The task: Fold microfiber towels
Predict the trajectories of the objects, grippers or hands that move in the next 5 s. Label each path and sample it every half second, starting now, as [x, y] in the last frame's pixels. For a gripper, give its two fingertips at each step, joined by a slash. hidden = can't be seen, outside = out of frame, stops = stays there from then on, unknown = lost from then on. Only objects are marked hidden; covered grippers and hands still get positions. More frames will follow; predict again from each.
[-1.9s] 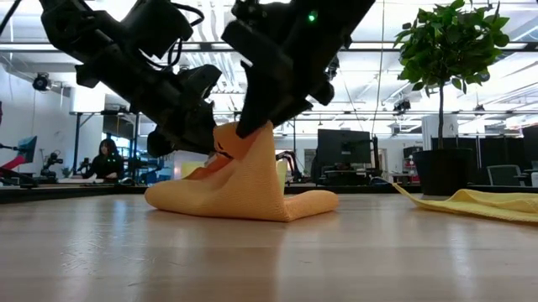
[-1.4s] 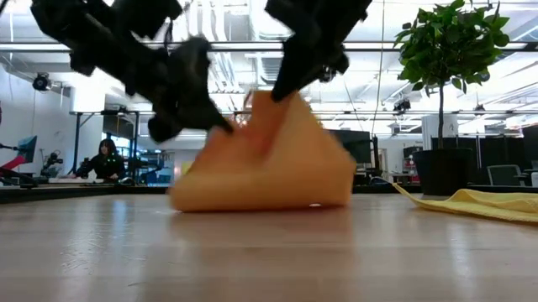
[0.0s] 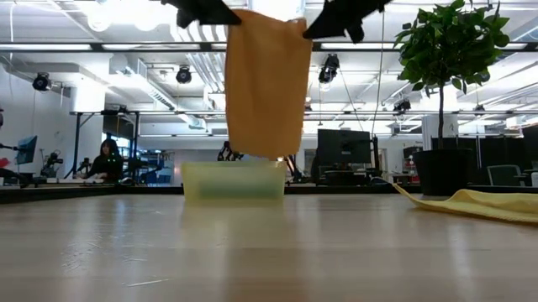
orange microfiber towel: [266, 85] [273, 105] [296, 135] [301, 159] [299, 169] [300, 174] [298, 179] [301, 189] [304, 200] stops
robot's left gripper: [239, 20]/[239, 20] [217, 58]/[217, 58] [246, 98]/[246, 98] [235, 118]/[235, 118] [226, 133]/[226, 133] [233, 142]/[233, 142] [239, 147]/[239, 147] [239, 160]/[242, 161] [244, 140]/[249, 136] [236, 148]/[242, 136] [248, 118]/[251, 98]
robot's right gripper: [302, 36]/[302, 36] [330, 82]/[330, 82] [391, 118]/[391, 118] [389, 131]/[389, 131] [367, 134]/[367, 134] [361, 147]/[361, 147] [357, 156]/[357, 156] [352, 162]/[355, 164] [357, 109]/[353, 120] [404, 159]/[365, 148] [384, 223]/[354, 200]

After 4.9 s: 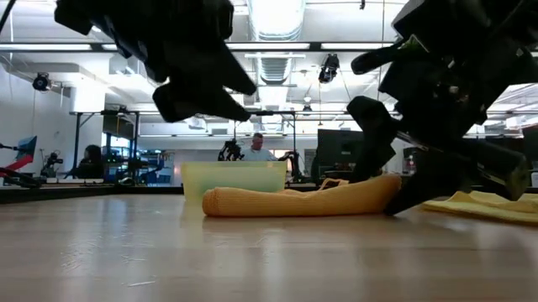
orange microfiber towel: [304, 200] [305, 200] [311, 199] [309, 199] [290, 175] [266, 145] [241, 115] [238, 131] [245, 147] [244, 156] [239, 163]
robot's left gripper: [246, 119]/[252, 97] [272, 173]/[274, 176] [276, 197]/[279, 213] [254, 201]/[252, 215] [230, 178]/[230, 178] [226, 78]/[226, 78] [206, 79]/[206, 79] [207, 98]/[207, 98] [223, 114]/[223, 114] [221, 125]/[221, 125] [211, 156]/[211, 156]
robot's right gripper: [388, 227]/[355, 202] [377, 212]/[368, 205] [385, 207]/[384, 207] [380, 206]/[379, 206] [367, 172]/[367, 172] [330, 65]/[330, 65] [278, 68]/[278, 68] [269, 105]/[269, 105] [275, 117]/[275, 117] [274, 136]/[274, 136] [273, 150]/[273, 150]

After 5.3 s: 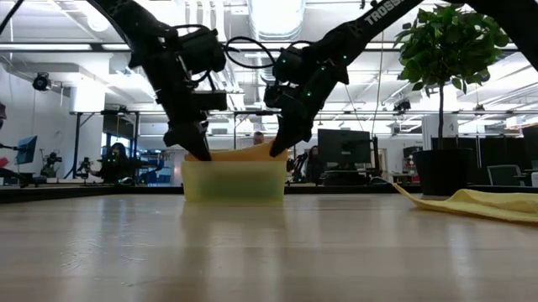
robot's left gripper: [207, 161]/[207, 161] [209, 161]/[209, 161] [195, 167]/[195, 167] [202, 131]/[201, 133] [194, 109]/[196, 110] [195, 119]/[196, 120] [200, 160]/[200, 160] [201, 154]/[201, 155] [191, 110]/[192, 109] [211, 138]/[211, 137] [212, 176]/[212, 176]
robot's right gripper: [272, 155]/[272, 156] [268, 155]/[268, 155] [269, 157]/[269, 157] [270, 124]/[270, 132] [261, 143]/[261, 144] [255, 169]/[255, 169] [265, 148]/[265, 148] [277, 162]/[277, 162] [286, 109]/[286, 109] [345, 89]/[345, 89] [403, 75]/[403, 75]

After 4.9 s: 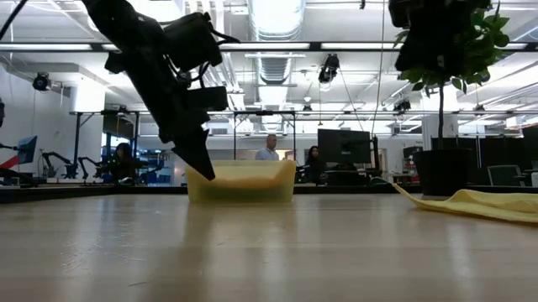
yellow microfiber towel: [489, 205] [489, 205] [489, 205] [489, 205] [489, 205] [489, 205] [490, 204] [484, 203] [462, 200] [436, 196] [410, 191]
robot's left gripper: [211, 177]/[211, 177] [221, 164]/[221, 164] [298, 72]/[299, 71] [382, 118]/[391, 100] [373, 173]/[391, 154] [397, 201]/[417, 184] [418, 203]/[430, 193] [422, 168]/[422, 168] [378, 128]/[378, 128] [340, 146]/[340, 146] [315, 90]/[315, 90]
robot's right gripper: [395, 70]/[395, 70] [416, 96]/[416, 96] [437, 107]/[436, 109] [512, 47]/[509, 54] outside outside outside [501, 12]/[497, 19] [430, 45]/[426, 60] [372, 108]/[370, 113] [319, 85]/[320, 91]

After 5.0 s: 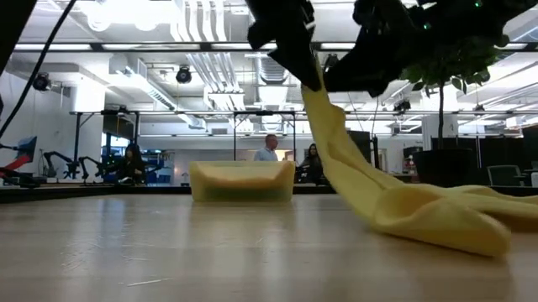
yellow microfiber towel: [410, 191] [387, 184] [365, 177] [346, 171] [345, 172] [343, 173] [342, 175] [333, 178] [311, 174] [294, 170] [273, 164]
robot's left gripper: [315, 90]/[315, 90] [288, 68]/[288, 68] [289, 63]/[289, 63] [287, 64]/[287, 64] [284, 67]/[284, 67] [283, 68]/[283, 68] [284, 68]/[284, 68] [279, 62]/[279, 62] [270, 64]/[270, 64] [258, 63]/[258, 63] [256, 55]/[256, 55]
robot's right gripper: [319, 85]/[320, 91] [314, 58]/[314, 64] [309, 58]/[309, 62] [309, 46]/[307, 52] [314, 54]/[311, 58] [305, 41]/[303, 45] [299, 56]/[296, 58] [289, 86]/[289, 87] [290, 66]/[289, 67] [288, 73]/[287, 74] [297, 94]/[296, 95]

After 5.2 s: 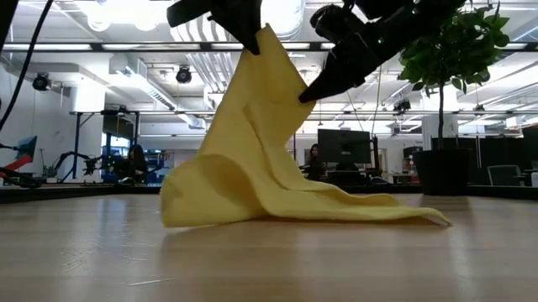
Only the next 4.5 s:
yellow microfiber towel: [264, 162] [232, 144] [230, 142] [226, 144] [261, 131] [280, 136] [292, 147] [304, 157] [316, 195] [303, 228]
robot's left gripper: [256, 52]/[256, 52] [258, 18]/[258, 18] [256, 14]/[256, 14] [254, 13]/[254, 13] [236, 26]/[236, 26] outside outside outside [182, 70]/[182, 70] [188, 162]/[188, 162]
robot's right gripper: [300, 101]/[299, 102] [300, 105]/[301, 106] [304, 125]/[306, 127] [309, 167]/[309, 167] [362, 109]/[362, 109] [437, 2]/[437, 2] outside outside [435, 86]/[435, 86] [386, 160]/[386, 160]

